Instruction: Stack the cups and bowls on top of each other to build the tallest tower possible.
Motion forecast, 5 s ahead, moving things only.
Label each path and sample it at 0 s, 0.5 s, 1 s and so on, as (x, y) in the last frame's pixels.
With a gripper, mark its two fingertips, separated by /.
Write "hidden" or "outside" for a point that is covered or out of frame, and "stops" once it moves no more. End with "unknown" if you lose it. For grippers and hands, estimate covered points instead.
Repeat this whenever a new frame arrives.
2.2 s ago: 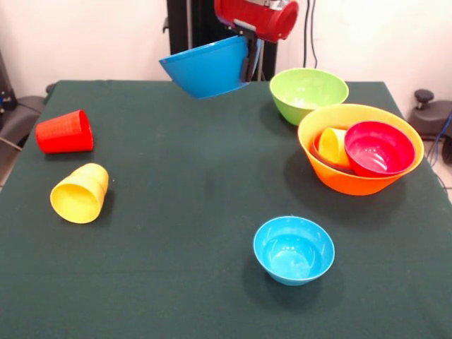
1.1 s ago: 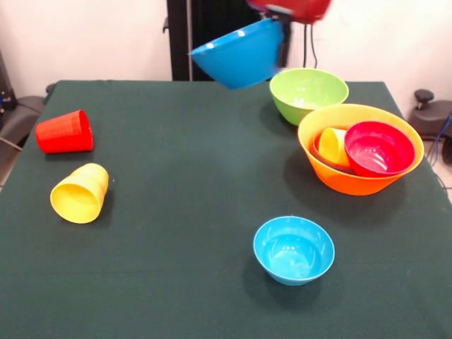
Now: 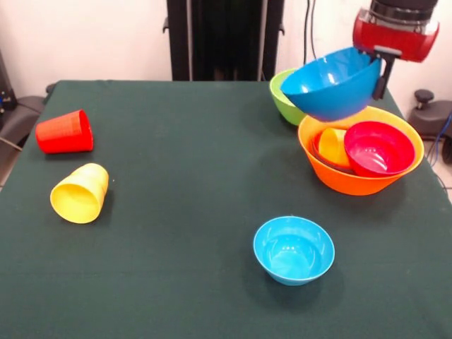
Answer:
large blue bowl: (332, 84) (337, 99) (337, 104) (341, 103) (346, 106) (348, 111) (351, 111) (354, 110) (356, 109) stops
pink bowl: (379, 150) (380, 148) (382, 147) (386, 148) (390, 150) (392, 150) stops
gripper: (374, 97)/(374, 97) (378, 117)/(378, 117) (371, 119)/(371, 119) (376, 116)/(376, 116) (383, 122)/(383, 122) (386, 127)/(386, 127) (387, 127)/(387, 127) (390, 125)/(390, 125) (403, 126)/(385, 118) (410, 124)/(385, 113) (407, 122)/(382, 112)

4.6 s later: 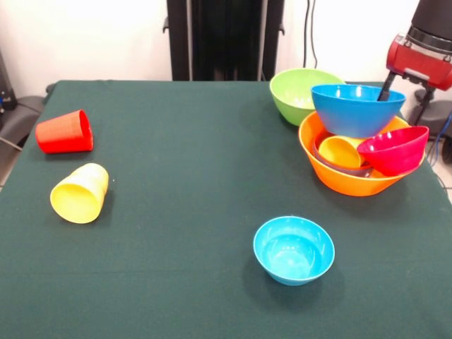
gripper: (410, 123)/(385, 112) (407, 122)/(382, 111) (411, 113)/(384, 102) (421, 75)/(391, 65) (412, 32)/(380, 25) (279, 31)/(255, 23) (223, 63)/(202, 52) (262, 99)/(237, 89) (275, 124)/(250, 114) (265, 151)/(241, 140) (260, 177)/(235, 165)

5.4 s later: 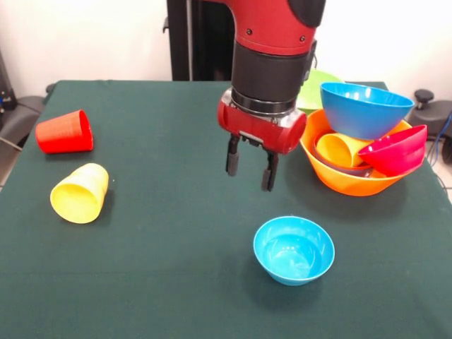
small light blue bowl: (294, 251) (294, 251) (294, 251) (294, 251) (294, 251) (294, 251) (294, 251) (294, 251) (294, 252) (296, 256) (298, 260)
gripper: (262, 188)/(236, 176) (271, 198)/(244, 185) (270, 213)/(243, 199) (271, 226)/(245, 213) (273, 233)/(248, 220) (275, 237)/(250, 225) (275, 255)/(250, 243) (275, 259)/(251, 247) (275, 261)/(251, 249) (269, 262)/(261, 258) (266, 265)/(265, 264)

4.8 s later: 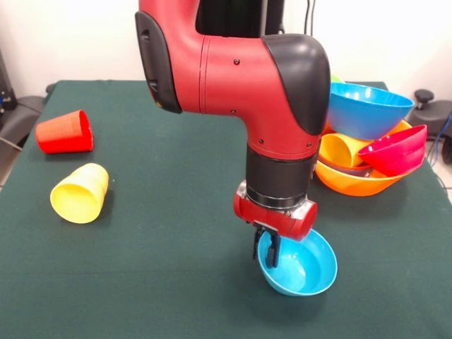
small light blue bowl: (297, 260) (298, 259) (316, 206) (345, 140) (377, 75) (381, 33) (371, 29) (377, 36) (382, 42) (366, 56) (329, 80)
gripper: (266, 264)/(265, 264) (267, 263)/(266, 262) (279, 218)/(279, 218) (306, 148)/(306, 148) (346, 80)/(346, 80) (351, 35)/(351, 35) (339, 32)/(339, 32) (350, 41)/(350, 41) (357, 45)/(357, 45) (345, 50)/(344, 49) (347, 56)/(326, 46)

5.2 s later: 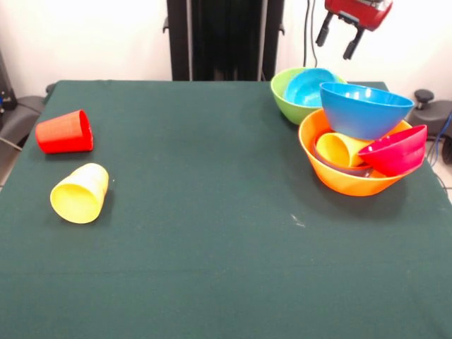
gripper: (344, 57)/(324, 47) (345, 56)/(325, 46) (336, 58)/(316, 48) (291, 91)/(271, 81) (264, 114)/(244, 106) (277, 110)/(258, 103) (293, 96)/(272, 92) (307, 86)/(285, 82) (309, 90)/(286, 88) (286, 95)/(265, 94) (281, 95)/(262, 95)

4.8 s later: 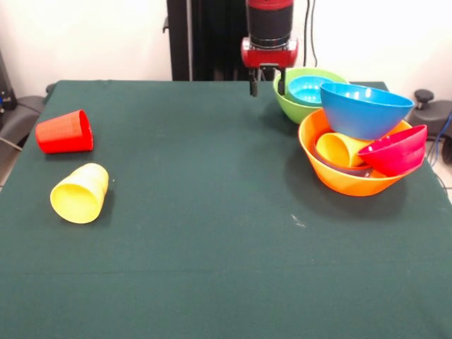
large blue bowl: (367, 109) (367, 109) (367, 109) (367, 109) (367, 109) (367, 109) (367, 109) (367, 109) (371, 111) (393, 118) (398, 121)
small light blue bowl: (312, 94) (319, 93) (331, 91) (335, 90) (321, 88) (308, 69) (308, 69) (309, 70) (316, 78) (330, 69) (352, 48)
green bowl: (311, 96) (314, 95) (330, 93) (333, 92) (323, 88) (307, 76) (308, 76) (309, 78) (315, 87) (326, 75) (344, 54)
pink bowl: (394, 150) (394, 150) (394, 150) (394, 150) (394, 150) (394, 150) (394, 150) (394, 150) (396, 153) (388, 153) (379, 153)
gripper: (279, 95)/(259, 95) (294, 95)/(274, 96) (317, 92)/(296, 94) (317, 91)/(297, 94) (296, 92)/(277, 94) (279, 89)/(273, 90) (279, 88)/(273, 89) (281, 89)/(275, 89) (282, 83)/(282, 83) (284, 63)/(284, 63) (306, 37)/(306, 37)

